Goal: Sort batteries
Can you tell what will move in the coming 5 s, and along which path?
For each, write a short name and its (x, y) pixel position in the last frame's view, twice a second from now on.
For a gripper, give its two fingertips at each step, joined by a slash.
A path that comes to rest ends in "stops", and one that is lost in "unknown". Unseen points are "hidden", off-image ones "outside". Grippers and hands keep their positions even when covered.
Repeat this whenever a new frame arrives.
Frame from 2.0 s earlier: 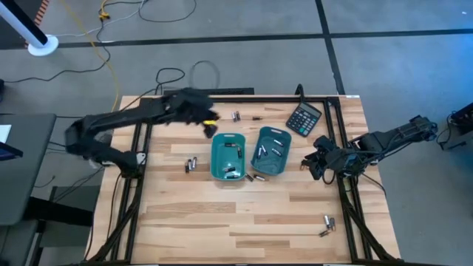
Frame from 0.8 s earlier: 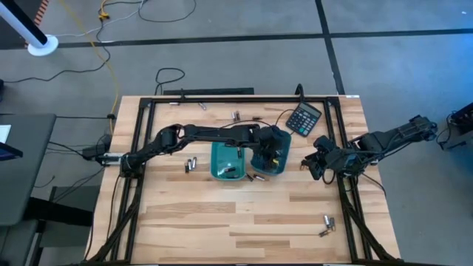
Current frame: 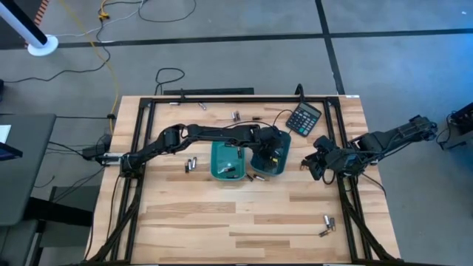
robot's left gripper: (273, 153)/(274, 157) (275, 141)/(276, 147) (259, 121)/(261, 128) (237, 121)/(239, 128) (208, 131)/(212, 135) (207, 131)/(211, 135) (211, 127)/(215, 132) (212, 130)/(215, 135) (214, 137)/(217, 142) (215, 143)/(218, 148) (213, 145)/(216, 150)
robot's right gripper: (302, 163)/(305, 158) (302, 163)/(305, 158) (302, 163)/(305, 158) (300, 154)/(305, 150) (306, 162)/(311, 158) (316, 181)/(322, 178) (322, 204)/(329, 202) (326, 212)/(333, 210) (322, 217)/(329, 215) (323, 222)/(327, 220) (323, 221)/(325, 220)

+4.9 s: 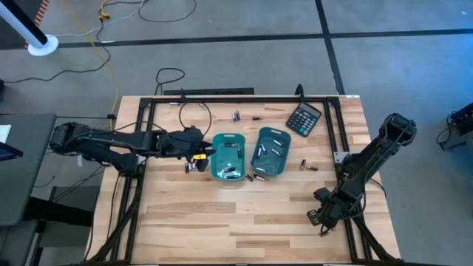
silver battery: hidden hidden (296, 183) hidden hidden hidden (263, 157) stops
robot's left gripper: (213, 145)/(216, 150) (211, 146)/(214, 152) (211, 142)/(212, 149) (200, 142)/(201, 148) (195, 144)/(196, 150) stops
robot's right gripper: (324, 222)/(325, 221) (315, 209)/(317, 208) (289, 169)/(290, 168) (269, 143)/(270, 142) (264, 154)/(265, 153) (261, 157)/(265, 154) (261, 152)/(266, 149) (286, 149)/(291, 147) (307, 167)/(312, 166) (310, 167)/(314, 164) (313, 171)/(316, 167)

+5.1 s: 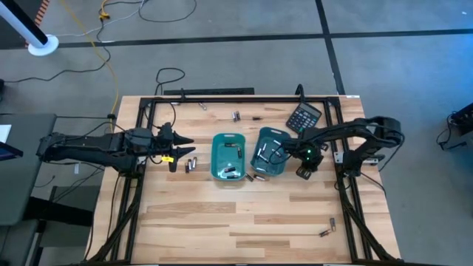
robot's right gripper: (313, 171)/(316, 167) (314, 172)/(315, 170) (314, 171)/(315, 170) (302, 164)/(303, 163) (259, 153)/(260, 152) (232, 153)/(233, 152) (233, 161)/(233, 160) (232, 162)/(233, 158) (231, 157)/(232, 152) (242, 141)/(244, 137) (278, 152)/(281, 148)

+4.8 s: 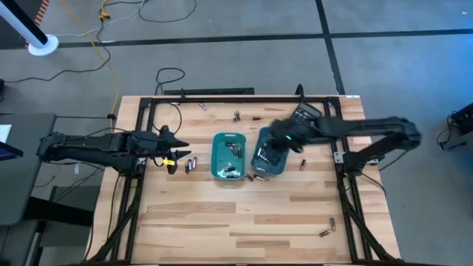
robot's left gripper: (190, 145)/(191, 151) (186, 141)/(190, 145) (184, 143)/(190, 145) (182, 164)/(188, 165) (181, 169)/(187, 170) (181, 169)/(188, 170) (183, 169)/(185, 170) (182, 157)/(184, 157) (207, 139)/(208, 140) (228, 150)/(230, 152) (228, 160)/(230, 162)
robot's right gripper: (263, 147)/(265, 143) (294, 153)/(296, 150) (308, 151)/(310, 147) (315, 150)/(317, 147) stops

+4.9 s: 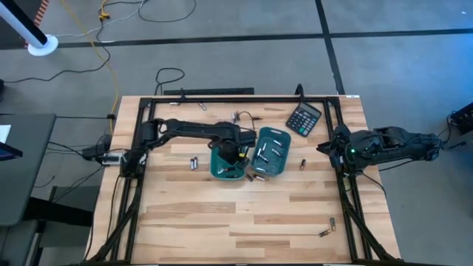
robot's left gripper: (228, 160)/(230, 162) (230, 159)/(232, 160) (228, 157)/(233, 161) (230, 144)/(234, 147) (202, 130)/(208, 133) (190, 159)/(196, 160) (191, 166)/(196, 166) (187, 167)/(192, 167) (184, 168)/(188, 168) (184, 164)/(186, 164) (199, 142)/(201, 142)

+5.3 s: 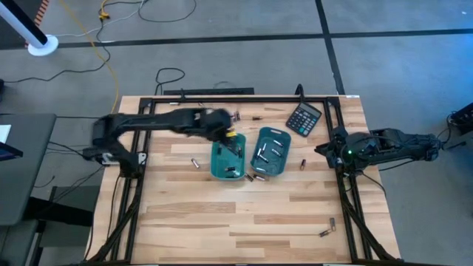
robot's left gripper: (228, 135)/(229, 136) (267, 143)/(268, 144) (265, 155)/(265, 156) (263, 154)/(265, 157) (265, 149)/(267, 153) (268, 142)/(272, 146) (272, 135)/(278, 143) (275, 134)/(282, 142) (272, 130)/(283, 142) (238, 105)/(251, 119) (188, 116)/(204, 123)

